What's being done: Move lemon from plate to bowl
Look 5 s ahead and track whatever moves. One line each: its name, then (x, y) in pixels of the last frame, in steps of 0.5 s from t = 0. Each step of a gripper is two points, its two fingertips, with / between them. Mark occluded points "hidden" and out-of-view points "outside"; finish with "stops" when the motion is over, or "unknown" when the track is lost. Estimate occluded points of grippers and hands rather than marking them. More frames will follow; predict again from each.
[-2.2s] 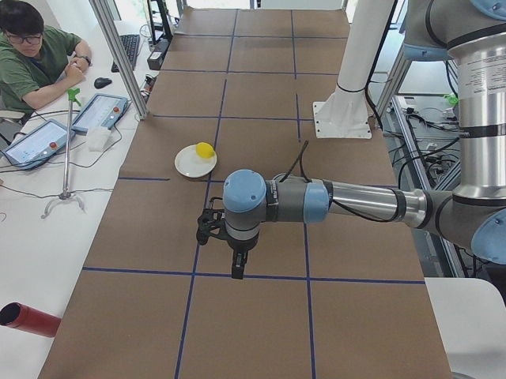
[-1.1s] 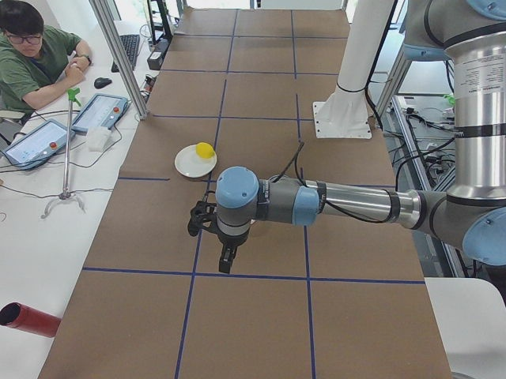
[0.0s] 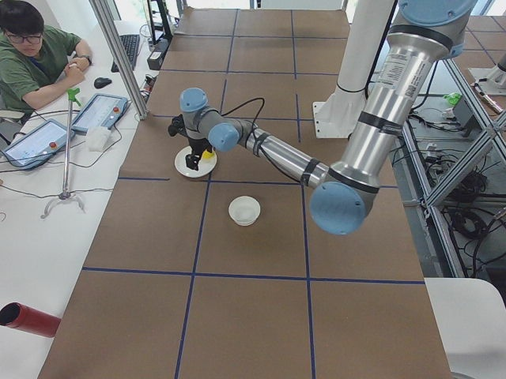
yellow lemon: (205, 150) (205, 150) (205, 150) (205, 151) (206, 152) (199, 148) (197, 152) (200, 160) (213, 178) (230, 201) (237, 204)
robot's left gripper: (196, 166)/(208, 150) (195, 153)/(204, 138) (197, 154)/(204, 140) (198, 160)/(206, 146) (201, 160)/(208, 147) (197, 158)/(202, 148) (190, 157)/(194, 145) (203, 175)/(204, 162) (225, 197)/(225, 183) (231, 211)/(231, 197) (238, 214)/(237, 200)

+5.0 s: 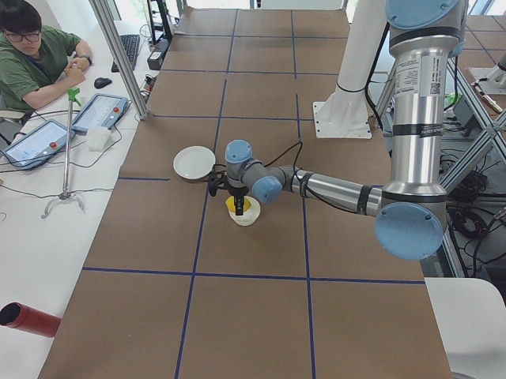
robot's left gripper: (238, 215)/(238, 200) (241, 216)/(241, 200) (242, 214)/(242, 194) (233, 224)/(238, 203) (225, 264)/(234, 239) (234, 287)/(240, 258) (234, 287)/(240, 258) (231, 285)/(238, 255) stops

